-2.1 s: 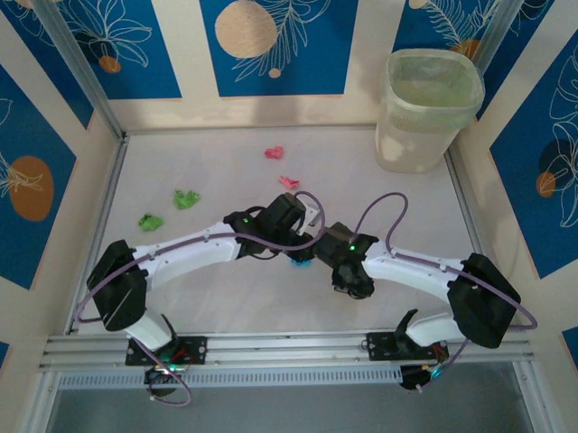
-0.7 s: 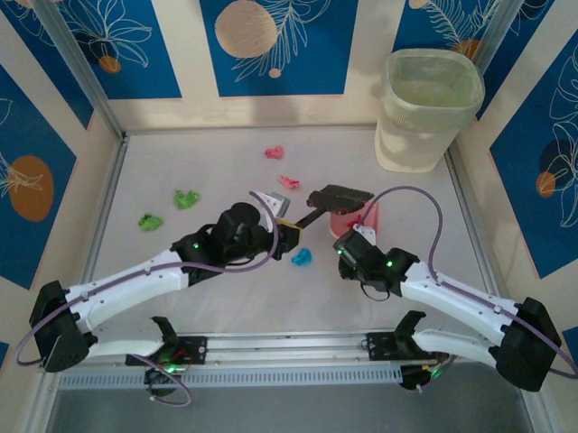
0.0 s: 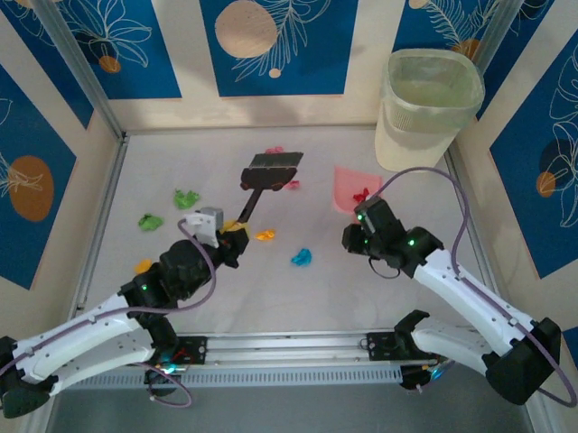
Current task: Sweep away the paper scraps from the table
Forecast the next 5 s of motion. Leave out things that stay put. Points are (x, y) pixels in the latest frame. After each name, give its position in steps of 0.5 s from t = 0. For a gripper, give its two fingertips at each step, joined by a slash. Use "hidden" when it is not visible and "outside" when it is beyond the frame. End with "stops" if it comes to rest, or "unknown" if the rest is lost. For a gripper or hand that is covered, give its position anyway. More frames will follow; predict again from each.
dark hand brush: (268, 176) (269, 197) (268, 190) (268, 190) (262, 188) (234, 179) (230, 184) (268, 199) (281, 218) (294, 236) (296, 242)
pink dustpan: (358, 192) (374, 125) (402, 54) (406, 46) (391, 49) (347, 104) (321, 218) (311, 254) (313, 273) (314, 291) (312, 286)
red paper scrap: (361, 196) (377, 133) (411, 68) hidden hidden hidden hidden hidden hidden hidden hidden
robot's left gripper: (239, 223)/(246, 225) (239, 239)/(246, 241) (238, 236)/(245, 239) (238, 237)/(245, 239) (237, 236)/(244, 239) (212, 232)/(220, 232) (209, 234)/(217, 235) (248, 235)/(255, 237) (262, 244)/(269, 247) (264, 252)/(270, 256) (267, 256)/(274, 260)
robot's right gripper: (348, 236)/(357, 237) (357, 168)/(364, 172) (376, 88)/(380, 95) (388, 61)/(387, 70) (382, 66)/(381, 75) (334, 146)/(339, 151) (324, 260)/(332, 260) (332, 297)/(340, 294) (339, 314)/(347, 311) (340, 320)/(349, 316) (336, 319)/(344, 315)

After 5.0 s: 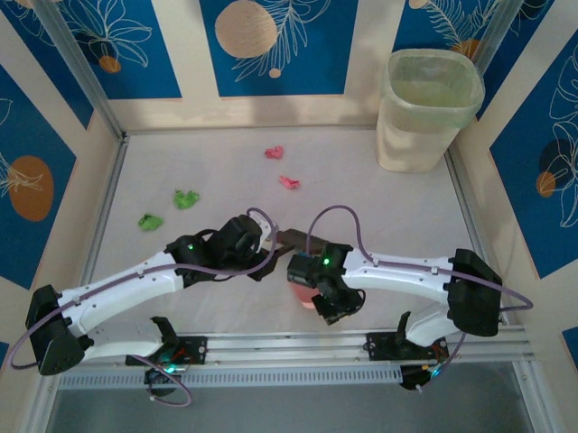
dark hand brush: (296, 242) (295, 246) (292, 244) (286, 229) (293, 244) (291, 247) (286, 239) (287, 220) (280, 204) (261, 198) (242, 193)
pink dustpan: (312, 286) (309, 273) (311, 266) (311, 264) (311, 261) (314, 254) (317, 243) (320, 235) (330, 206) (350, 147) (371, 88)
blue paper scrap: (302, 257) hidden hidden (296, 244) hidden hidden hidden hidden (317, 208) (347, 155) (376, 101)
orange paper scrap: hidden hidden hidden (265, 235) hidden (270, 237) (274, 239) stops
robot's left gripper: (267, 256)/(274, 260) (268, 260)/(274, 264) (265, 257)/(272, 260) (252, 250)/(260, 253) (265, 261)/(271, 264) (265, 260)/(271, 263) (260, 254)/(267, 258) (250, 250)/(257, 253) (244, 236)/(251, 239) (219, 236)/(227, 237) (215, 235)/(223, 236)
robot's right gripper: (336, 319)/(344, 315) (327, 307)/(335, 304) (327, 300)/(335, 298) (325, 298)/(333, 296) (325, 296)/(333, 294) (327, 289)/(335, 288) (323, 279)/(331, 278) (325, 269)/(333, 268) (326, 266)/(334, 265) (332, 234)/(340, 234) (343, 134)/(351, 138)

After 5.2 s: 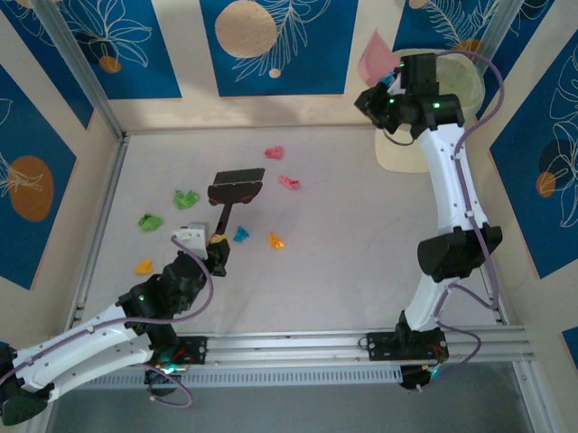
pink dustpan: (379, 64) (403, 48) (405, 48) (403, 51) (371, 76) (341, 176) (336, 201) (334, 202) stops
robot's right gripper: (358, 105)/(364, 111) (384, 76)/(385, 84) (387, 70)/(385, 80) (389, 75)/(388, 84) (344, 110)/(348, 116) (343, 226)/(352, 227) (338, 237)/(347, 237) (334, 230)/(342, 230) (333, 233)/(341, 232) (329, 237)/(349, 235) (327, 241)/(350, 240)

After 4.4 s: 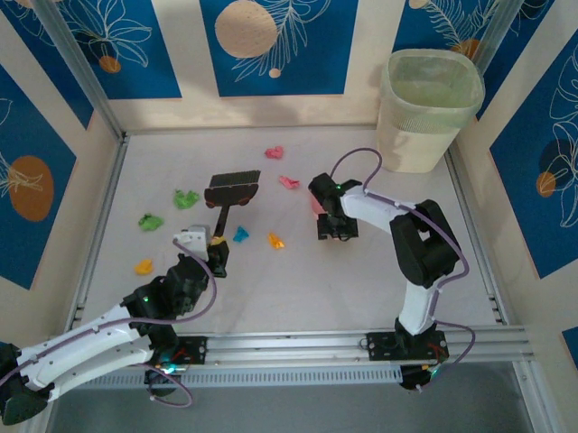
dark hand brush: (230, 193) (231, 193) (232, 194) (233, 194) (234, 194) (236, 194) (239, 192) (260, 189) (275, 180) (284, 177) (293, 191)
pink dustpan: (331, 204) (331, 204) (332, 204) (332, 205) (324, 202) (325, 192) (324, 199) (321, 210) (310, 214) (305, 210) (308, 208)
pink paper scrap: (289, 182) (289, 182) (289, 182) (289, 182) (289, 182) (289, 182) (289, 182) (289, 182) (289, 182) (291, 184) (301, 196)
robot's left gripper: (214, 237)/(222, 237) (215, 237)/(223, 237) (216, 237)/(224, 237) (216, 237)/(224, 237) (218, 237)/(226, 238) (218, 237)/(226, 238) (219, 235)/(227, 236) (246, 218)/(254, 218) (260, 196)/(268, 196) (270, 190)/(278, 191) (277, 200)/(284, 200)
robot's right gripper: (328, 235)/(347, 234) (329, 235)/(352, 235) (322, 236)/(342, 236) (319, 235)/(338, 233) (328, 229)/(335, 228) (334, 214)/(341, 213) (343, 222)/(350, 222) (337, 227)/(344, 225) (325, 225)/(332, 223) stops

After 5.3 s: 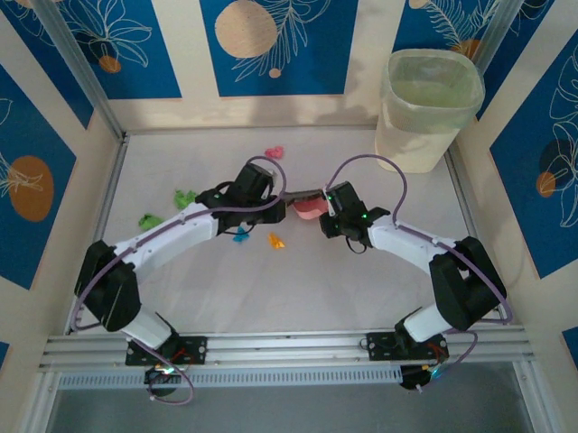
dark hand brush: (297, 198) (296, 192) (292, 180) (265, 178) (236, 183) (232, 183) (231, 183) (232, 184) (233, 185) (232, 185) (219, 182)
pink dustpan: (312, 206) (316, 197) (318, 185) (320, 175) (339, 152) (396, 85) (427, 54) (421, 64) (424, 71) (394, 60) (331, 122)
pink paper scrap: (307, 205) (310, 197) (312, 186) (314, 177) (335, 156) (401, 96) hidden hidden hidden hidden hidden
robot's left gripper: (274, 210)/(281, 210) (270, 212)/(277, 212) (263, 207)/(269, 207) (238, 214)/(244, 214) (216, 227)/(223, 226) (214, 226)/(221, 225) (213, 225)/(220, 225) (215, 226)/(222, 225) (215, 226)/(222, 226) (214, 226)/(221, 225) (207, 226)/(215, 225)
robot's right gripper: (326, 221)/(333, 219) (328, 222)/(335, 219) (329, 214)/(336, 212) (330, 210)/(337, 207) (338, 189)/(346, 188) (392, 116)/(400, 119) (430, 78)/(433, 85) (424, 80)/(424, 88) (426, 91)/(424, 100) (425, 77)/(423, 86) (334, 143)/(340, 144)

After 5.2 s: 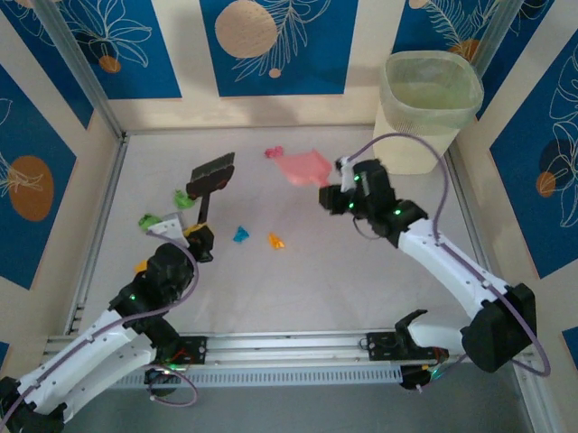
dark hand brush: (210, 180) (228, 165) (246, 151) (262, 141) (272, 150) (280, 162) (290, 183) (291, 195) (285, 193) (268, 178) (247, 171)
pink dustpan: (304, 169) (303, 180) (302, 191) (300, 199) (298, 200) (296, 200) (296, 200) (293, 201) (294, 199) (296, 193) (298, 189)
pink paper scrap: (275, 152) (275, 152) (275, 152) (275, 152) hidden (283, 170) (290, 189) (290, 202) (290, 201) (293, 192) (295, 189)
robot's left gripper: (198, 226)/(205, 224) (193, 227)/(200, 225) (225, 201)/(233, 199) (254, 150)/(261, 149) (264, 156)/(271, 156) (269, 171)/(276, 171) (272, 198)/(280, 198) (270, 213)/(277, 212) (260, 216)/(267, 215) (246, 206)/(253, 205) (217, 223)/(224, 222)
robot's right gripper: (322, 191)/(329, 190) (312, 224)/(318, 222) (309, 224)/(316, 222) (312, 220)/(318, 219) (310, 222)/(316, 220) (308, 222)/(315, 221) (308, 223)/(315, 221) (307, 223)/(314, 222) (303, 228)/(310, 226) (307, 221)/(314, 219) (311, 219)/(318, 217)

